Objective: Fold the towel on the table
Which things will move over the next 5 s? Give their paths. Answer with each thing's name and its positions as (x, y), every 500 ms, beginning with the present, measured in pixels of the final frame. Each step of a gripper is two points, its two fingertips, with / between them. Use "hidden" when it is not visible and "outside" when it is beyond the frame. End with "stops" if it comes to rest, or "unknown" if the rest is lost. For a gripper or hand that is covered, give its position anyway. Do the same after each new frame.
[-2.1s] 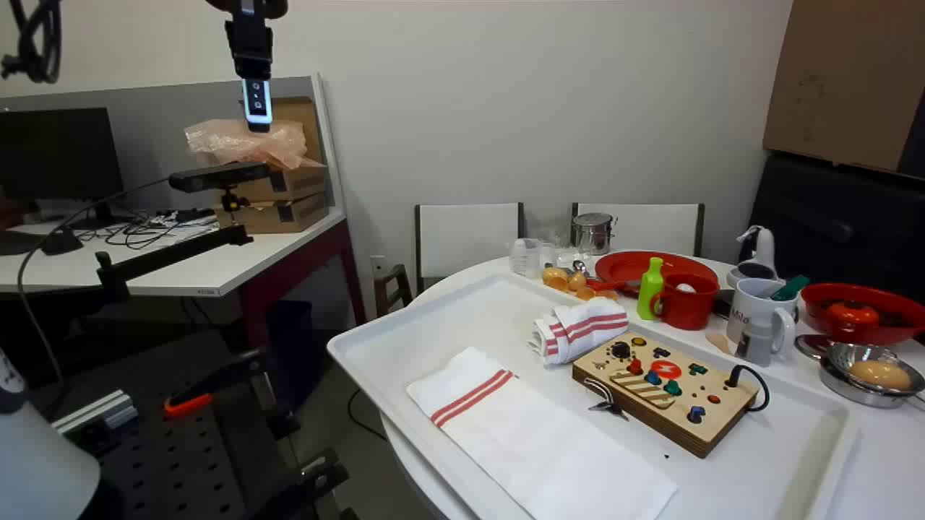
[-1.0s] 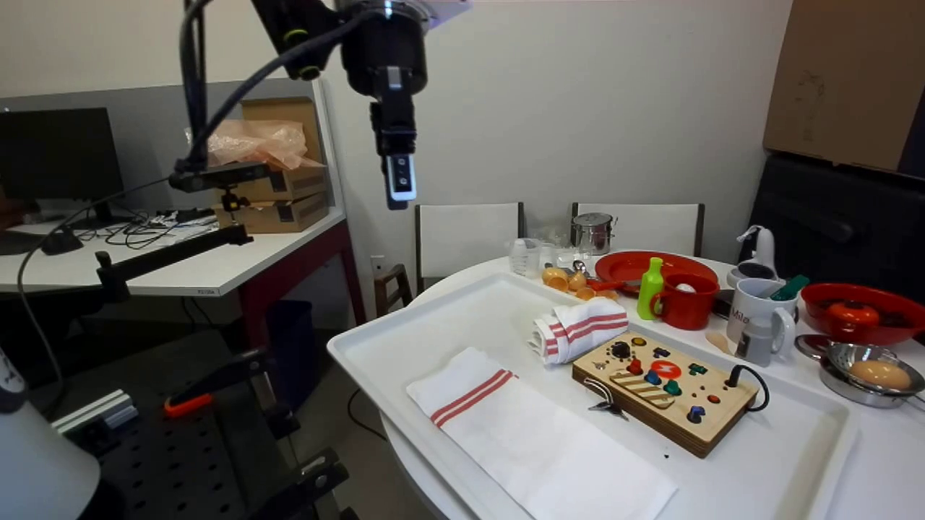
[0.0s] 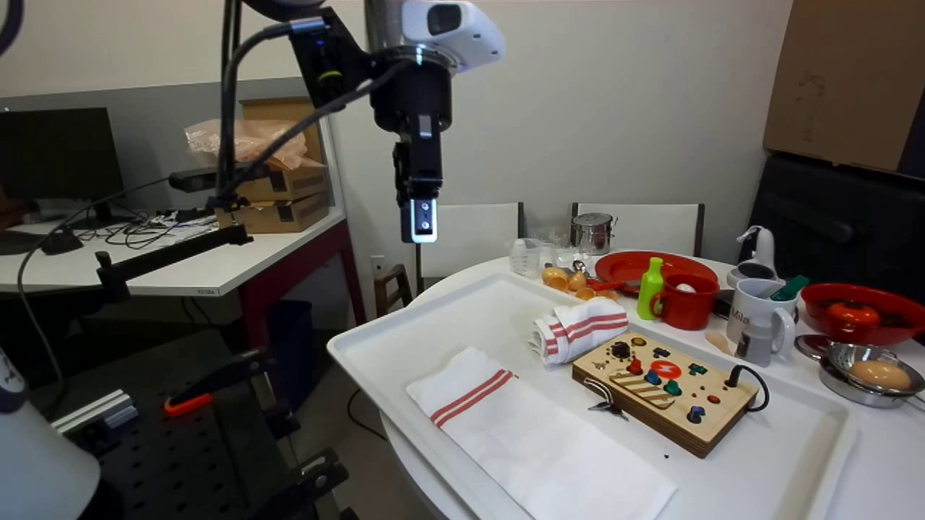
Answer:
gripper: (424, 245)/(413, 245) (502, 309)/(470, 293) (586, 374)/(540, 348) (622, 417)/(573, 384) (628, 410)/(574, 376) (656, 483)/(579, 426) outside/(549, 454) (631, 519)/(565, 454) outside/(577, 469) outside/(600, 493) outside/(616, 513)

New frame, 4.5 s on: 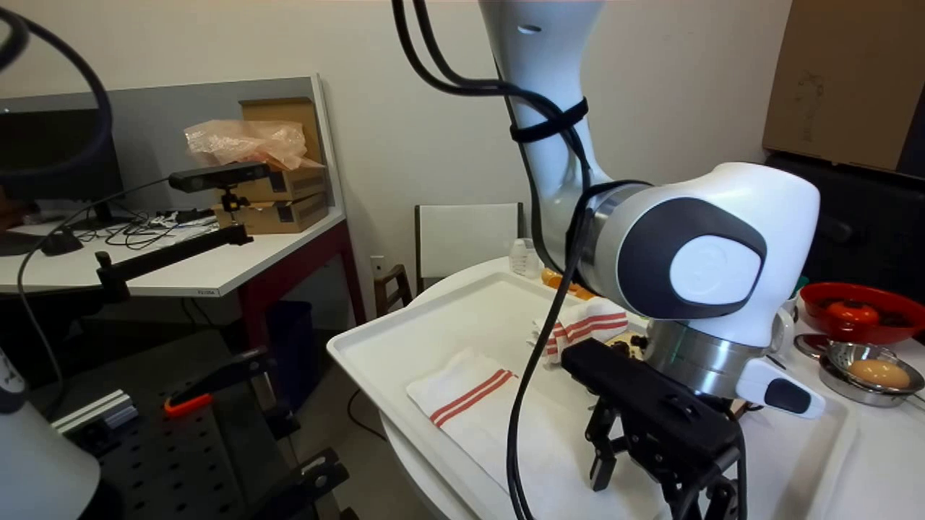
white towel with red stripes: (532, 441) (535, 441) (538, 441) (539, 439) (510, 419) (495, 413) (492, 409) (489, 405) (486, 400) (482, 390) (478, 383)
gripper: outside/(599, 491) outside/(615, 512) outside (620, 481)/(615, 476) (564, 418)/(560, 415) (508, 395)/(504, 392) (496, 383)/(493, 381) (494, 380)/(490, 378) (477, 356)/(474, 355) (473, 344)/(469, 342) (469, 341)/(466, 340)

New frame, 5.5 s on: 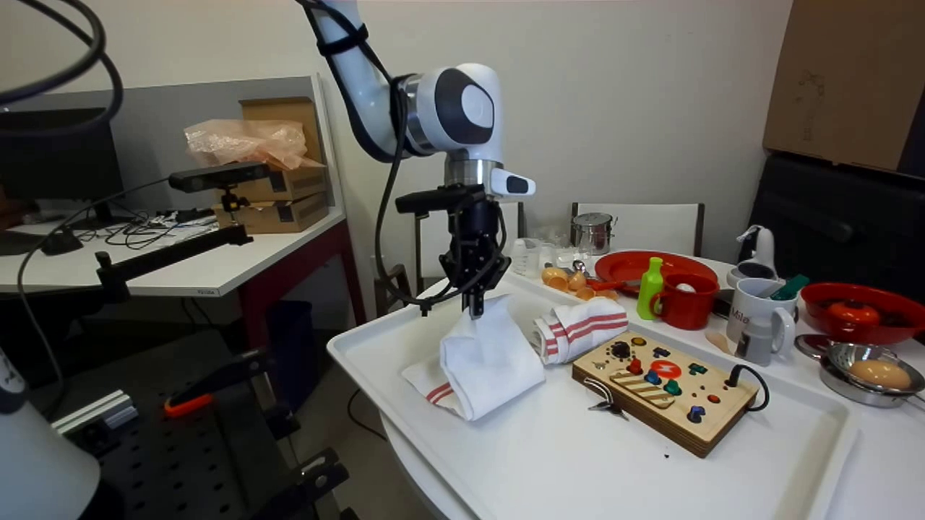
white towel with red stripes: (478, 364) (476, 349) (471, 344) (466, 349) (460, 352) (459, 356) (461, 363) stops
gripper: (475, 319)/(472, 319) (483, 298)/(480, 298) (487, 283)/(484, 283) (467, 296)/(463, 296) (449, 299)/(445, 300) (453, 299)/(449, 299) (452, 320)/(448, 320) (446, 334)/(443, 334) (444, 337)/(440, 337) (453, 332)/(435, 332) (467, 324)/(425, 324)

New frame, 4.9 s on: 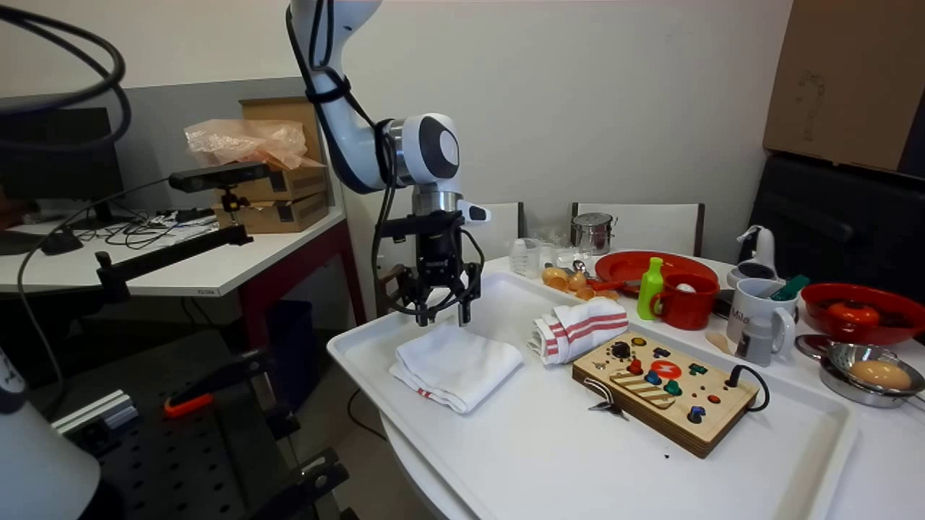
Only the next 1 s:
gripper: (463, 327)/(426, 327) (480, 317)/(434, 318) (520, 277)/(471, 279)

